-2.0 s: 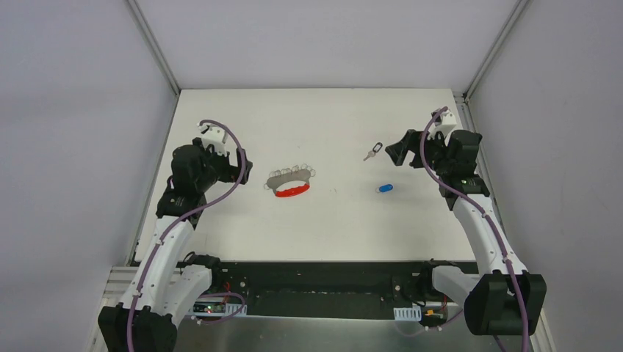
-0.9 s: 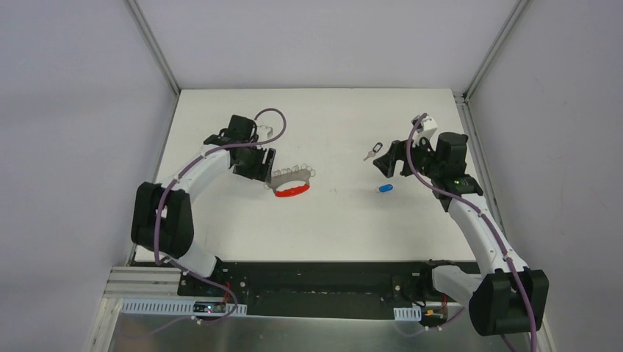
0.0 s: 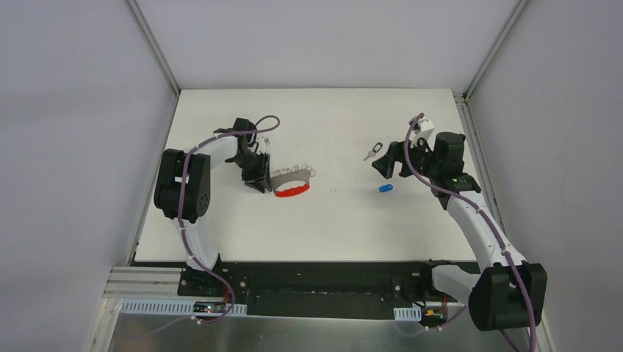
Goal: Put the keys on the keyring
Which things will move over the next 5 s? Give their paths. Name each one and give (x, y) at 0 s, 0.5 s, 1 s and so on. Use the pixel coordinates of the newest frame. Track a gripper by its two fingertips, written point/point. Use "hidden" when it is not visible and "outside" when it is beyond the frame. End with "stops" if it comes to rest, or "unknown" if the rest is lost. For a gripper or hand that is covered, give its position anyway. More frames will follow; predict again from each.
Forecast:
metal keyring holder with red handle: (290, 181) (290, 181) (291, 180) (299, 181) (312, 183) (324, 189) (333, 189) (335, 190) (332, 191) stops
robot's left gripper: (264, 190)/(271, 189) (264, 185)/(268, 184) (267, 185)/(268, 184) (268, 169)/(269, 169) (301, 160)/(301, 161) (324, 170)/(325, 172) (333, 167)/(333, 168) (334, 169)/(335, 170) stops
robot's right gripper: (373, 163)/(395, 156) (373, 163)/(394, 157) (372, 164)/(393, 158) (370, 164)/(390, 158) (350, 160)/(357, 147) (339, 167)/(339, 161) (337, 171)/(336, 167) (336, 172)/(336, 169) (334, 172)/(334, 171) (334, 175)/(334, 175) (334, 177)/(334, 177)

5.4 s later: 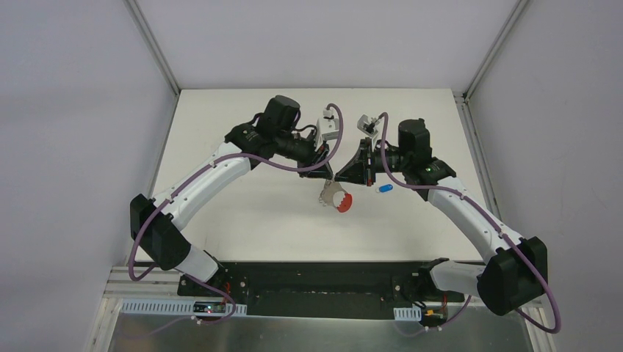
metal keyring holder with red handle: (336, 196) (337, 193) (338, 188) (339, 185) (340, 187) (340, 188) (340, 189) (343, 190) (336, 193) (350, 192) (359, 200)
robot's left gripper: (334, 172)/(334, 176) (334, 175)/(334, 176) (335, 166)/(335, 167) (336, 164)/(337, 165) (336, 163)/(337, 164) (331, 164)/(332, 165) (330, 169)/(331, 169) (330, 174)/(331, 175) (337, 184)/(338, 185) (345, 176)/(346, 176) (353, 174)/(353, 173)
robot's right gripper: (334, 177)/(334, 177) (335, 177)/(335, 177) (345, 167)/(347, 162) (345, 173)/(347, 166) (345, 174)/(345, 174) (344, 174)/(344, 174) (343, 176)/(343, 176) (344, 177)/(344, 177) (344, 182)/(349, 169) (350, 184)/(353, 172) (351, 185)/(353, 174)

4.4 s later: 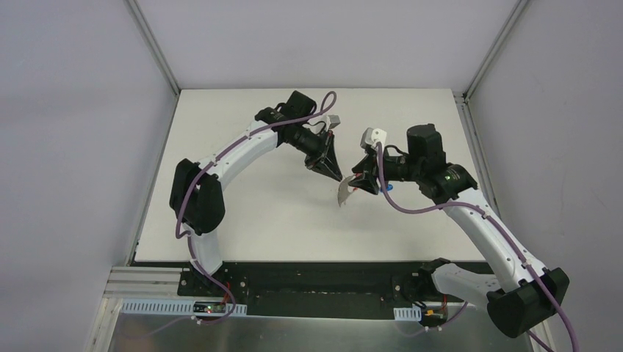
metal keyring holder with red handle: (348, 190) (359, 201) (356, 196) (352, 191) (349, 186) (354, 187) (350, 179) (339, 184) stops
robot's left gripper: (343, 178)/(344, 177) (352, 175)/(352, 174) (355, 171)/(355, 170) (355, 171)/(355, 170) (355, 170)/(356, 169) (353, 170)/(354, 169) (335, 149)/(338, 149) (336, 168)/(337, 176) (338, 169)/(339, 178) (341, 170)/(341, 177) (344, 173)/(344, 174)
robot's right gripper: (349, 182)/(352, 171) (350, 185)/(353, 174) (353, 182)/(355, 174) (354, 176)/(356, 172) (356, 173)/(356, 173) (361, 170)/(361, 170) (357, 174)/(357, 174) (345, 176)/(345, 176) stops

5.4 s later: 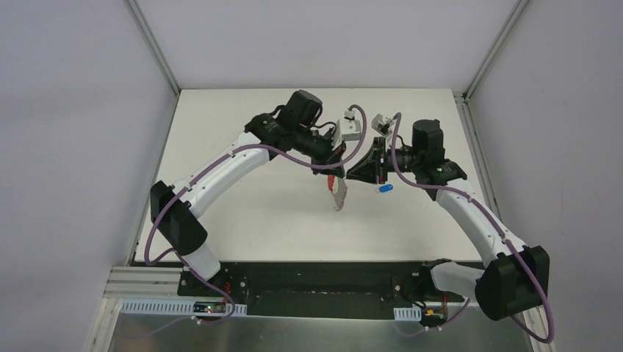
metal keyring holder with red handle: (337, 192) (342, 198) (346, 194) (348, 189) (349, 183) (346, 184) (344, 188) (342, 192) (342, 192) (338, 197) (343, 198)
robot's left gripper: (346, 173)/(346, 175) (351, 170)/(351, 171) (355, 164)/(356, 165) (355, 166)/(356, 166) (354, 166)/(355, 167) (340, 162)/(341, 169) (345, 166)/(345, 175) (347, 174)/(346, 177) (348, 172)/(347, 176) (348, 173)/(348, 175) (351, 176)/(351, 177)

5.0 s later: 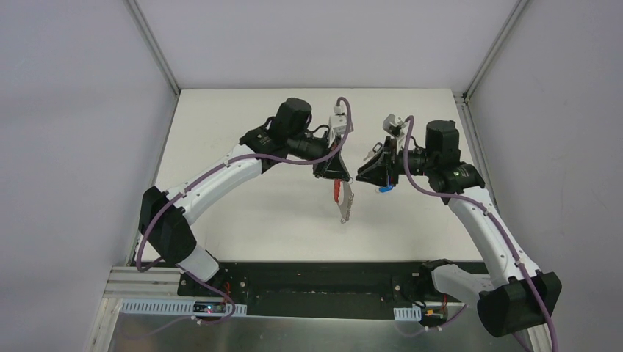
metal keyring holder with red handle: (343, 198) (355, 181) (354, 184) (352, 188) (347, 188) (341, 191) (340, 202) (345, 198) (350, 189) (355, 185) (355, 190)
robot's left gripper: (351, 175)/(351, 177) (358, 164)/(358, 165) (359, 162)/(360, 163) (356, 165)/(357, 167) (344, 168)/(345, 177) (347, 174)/(347, 183) (348, 177)/(348, 180) (350, 177)/(350, 178) (357, 166)/(357, 167) stops
robot's right gripper: (356, 176)/(357, 172) (357, 175)/(358, 171) (357, 172)/(357, 170) (356, 175)/(356, 174) (345, 185)/(345, 185) (345, 186)/(345, 186) (344, 187)/(344, 186) (347, 184)/(347, 183) (356, 175)/(357, 171) (362, 173)/(363, 169) (363, 169)/(363, 167)

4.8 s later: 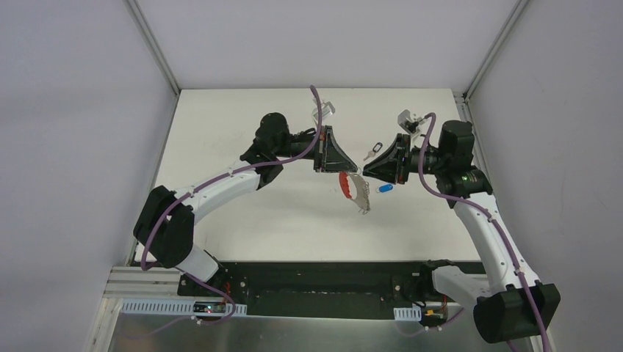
metal keyring holder with red handle: (355, 191) (355, 188) (354, 186) (351, 188) (354, 189) (350, 192) (347, 195) (347, 193) (346, 193) (345, 190) (343, 187)
robot's left gripper: (358, 165)/(358, 166) (360, 164)/(360, 164) (360, 164)/(360, 164) (360, 167)/(360, 167) (355, 163)/(355, 166) (351, 165)/(352, 173) (352, 173)/(352, 178) (354, 172)/(354, 175) (354, 174)/(354, 175) (355, 168)/(355, 169) (357, 159)/(357, 160)
robot's right gripper: (363, 171)/(364, 168) (360, 171)/(360, 169) (359, 170)/(359, 169) (360, 173)/(360, 173) (358, 171)/(359, 171) (354, 176)/(354, 176) (352, 176)/(352, 176) (353, 177)/(353, 176) (353, 177)/(354, 177) (362, 180)/(364, 173) (360, 174)/(360, 173)

